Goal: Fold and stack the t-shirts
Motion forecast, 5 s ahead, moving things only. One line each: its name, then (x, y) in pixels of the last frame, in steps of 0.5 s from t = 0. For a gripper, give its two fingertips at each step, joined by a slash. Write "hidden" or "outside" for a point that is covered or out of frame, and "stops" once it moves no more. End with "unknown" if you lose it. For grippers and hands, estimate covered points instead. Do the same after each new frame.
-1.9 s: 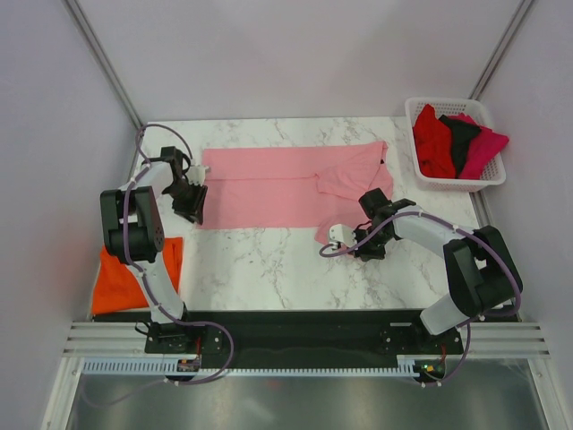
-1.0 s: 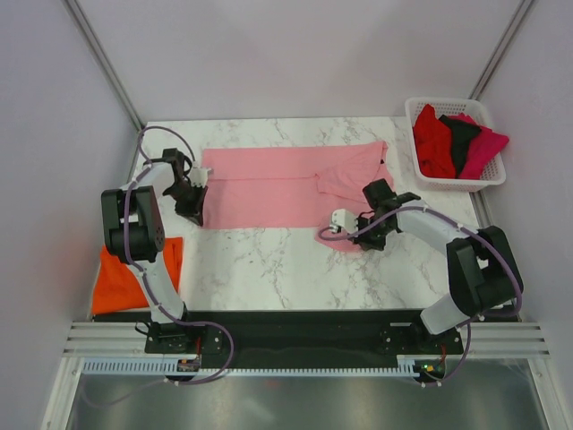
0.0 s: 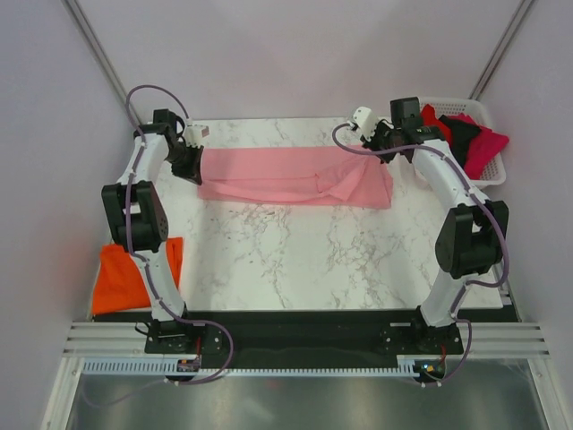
robot's left gripper: (201, 183)/(201, 183) (201, 175)/(201, 175) (200, 174)/(200, 174) (194, 167)/(202, 169) (208, 178)/(214, 179) (208, 180)/(213, 182) (208, 180)/(213, 182) (208, 180)/(213, 182) (205, 178)/(213, 181) (212, 186)/(217, 192) (211, 192)/(215, 198)
robot's right gripper: (374, 152)/(374, 152) (371, 145)/(371, 145) (367, 132)/(367, 132) (362, 143)/(369, 136) (338, 169)/(343, 162) (337, 171)/(342, 163) (334, 174)/(338, 168) (332, 165)/(332, 165) (325, 161)/(331, 150) (332, 154)/(340, 144) (337, 162)/(346, 153)

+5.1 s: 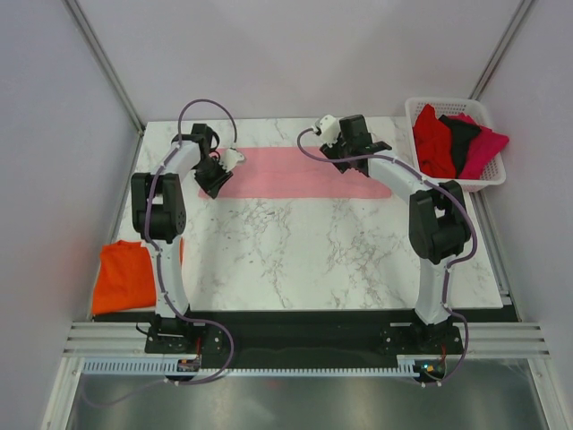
pink t-shirt: (295, 172) (294, 177) (285, 193) (281, 202) (282, 206) (286, 210) (286, 213) (286, 213) (294, 213) stops
robot's left gripper: (212, 192)/(215, 197) (213, 208)/(213, 208) (209, 234)/(209, 234) (211, 244)/(211, 244) (239, 264)/(239, 264) (290, 255)/(291, 260) (284, 265)/(285, 268) (284, 271)/(285, 274) (311, 272)/(312, 274) (306, 261)/(308, 266) (251, 239)/(267, 241)
robot's right gripper: (337, 163)/(346, 153) (356, 165)/(365, 157) (356, 167)/(364, 160) (344, 181)/(351, 174) (333, 165)/(339, 159) (324, 154)/(333, 146) (334, 141)/(344, 134) (330, 163)/(338, 157) (319, 154)/(330, 147) (328, 152)/(341, 146) (343, 197)/(355, 195)

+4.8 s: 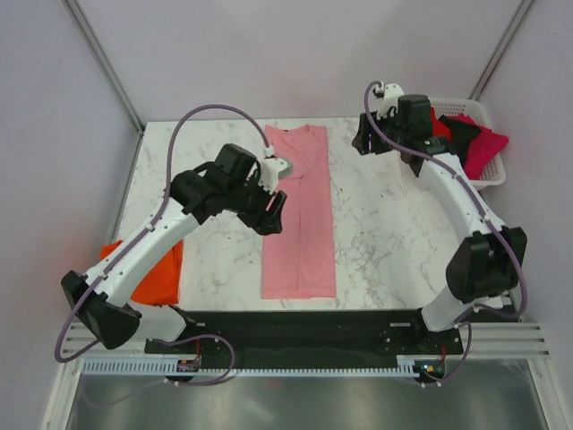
pink t-shirt: (298, 212) (298, 212) (298, 212) (298, 211) (298, 199) (297, 179) (297, 179) (297, 179) (297, 179) (297, 179) (303, 188)
robot's left gripper: (268, 218)/(281, 230) (252, 284)/(267, 278) (257, 290)/(269, 284) (265, 290)/(266, 290) (271, 241)/(271, 241) (270, 194)/(270, 194) (258, 194)/(272, 190) (252, 234)/(268, 229) (259, 231)/(271, 226) (267, 231)/(267, 231) (265, 223)/(265, 223)
robot's right gripper: (352, 144)/(368, 140) (342, 269)/(354, 272) (326, 285)/(338, 289) (327, 290)/(332, 292) (331, 256)/(331, 256) (325, 203)/(325, 203) (325, 193)/(333, 194) (333, 232)/(341, 236) (328, 225)/(334, 230) (329, 230)/(329, 230) (334, 233)/(334, 233)

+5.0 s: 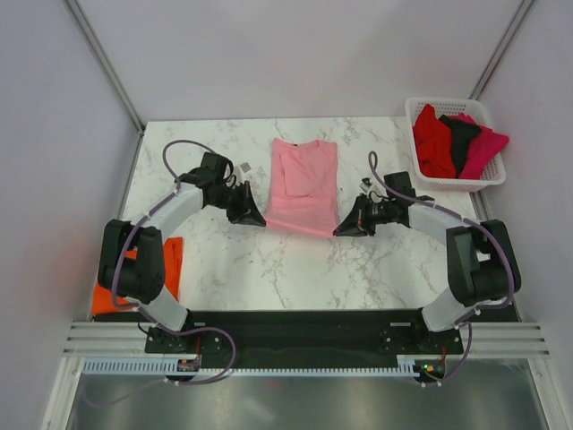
pink t-shirt: (304, 188) (305, 188) (306, 184) (306, 179) (305, 179) (295, 191) (285, 203) (264, 227) (218, 247) (188, 265) (158, 264)
robot's left gripper: (265, 224)/(265, 224) (264, 217)/(264, 217) (272, 147)/(276, 146) (262, 155)/(277, 154) (263, 178)/(278, 177) (280, 183)/(286, 181) (283, 195)/(283, 195) (241, 222)/(241, 222) (200, 237)/(200, 237) (169, 258)/(169, 258) (131, 251)/(131, 251)
robot's right gripper: (335, 233)/(335, 233) (339, 220)/(339, 220) (331, 149)/(331, 149) (330, 148)/(336, 150) (327, 171)/(332, 174) (328, 180)/(334, 183) (333, 181)/(339, 183) (350, 170)/(357, 171) (351, 177)/(357, 178) (350, 185)/(356, 186) (350, 186)/(355, 187)

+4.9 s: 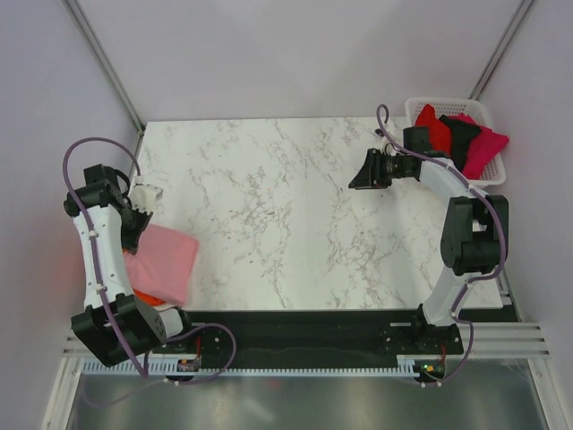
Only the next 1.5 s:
pink t-shirt: (159, 262) (151, 271) stops
robot's left gripper: (134, 251)/(134, 251) (120, 269)/(120, 269) (98, 261)/(118, 264) (131, 164)/(163, 171)
robot's right gripper: (350, 186)/(355, 187) (349, 186)/(354, 187) (349, 185)/(354, 186) (355, 167)/(375, 161)

